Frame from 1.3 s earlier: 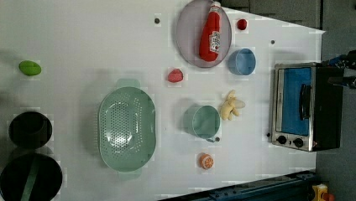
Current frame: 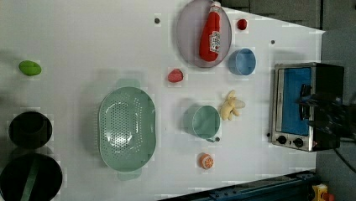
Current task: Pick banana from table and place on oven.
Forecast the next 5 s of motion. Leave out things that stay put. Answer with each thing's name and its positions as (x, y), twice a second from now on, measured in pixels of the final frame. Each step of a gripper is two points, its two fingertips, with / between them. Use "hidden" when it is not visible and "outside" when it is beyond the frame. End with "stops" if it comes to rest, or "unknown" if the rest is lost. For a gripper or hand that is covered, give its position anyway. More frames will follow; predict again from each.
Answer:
peeled banana toy: (231, 106) (231, 106) (231, 106) (231, 106) (233, 101) (253, 97) (294, 90) (341, 82) (353, 84) (351, 95) (343, 107)
black robot gripper: (296, 100)/(308, 123) (265, 100)/(278, 120) (234, 100)/(248, 117) (219, 105)/(232, 120) (222, 106)/(230, 114) (241, 104)/(249, 110) (280, 98)/(289, 106) (327, 88)/(338, 99) (341, 89)/(351, 100) (340, 98)/(350, 107) (333, 112)/(343, 119)

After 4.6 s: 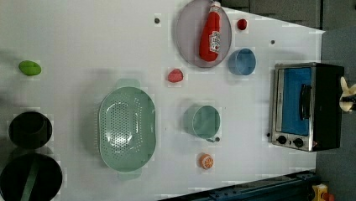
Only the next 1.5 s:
peeled banana toy: (351, 96) (342, 108) (332, 110) (331, 110)
black robot gripper: (340, 99)/(350, 108) (333, 112)/(343, 120) (336, 97)/(345, 111) (348, 93)/(354, 107)

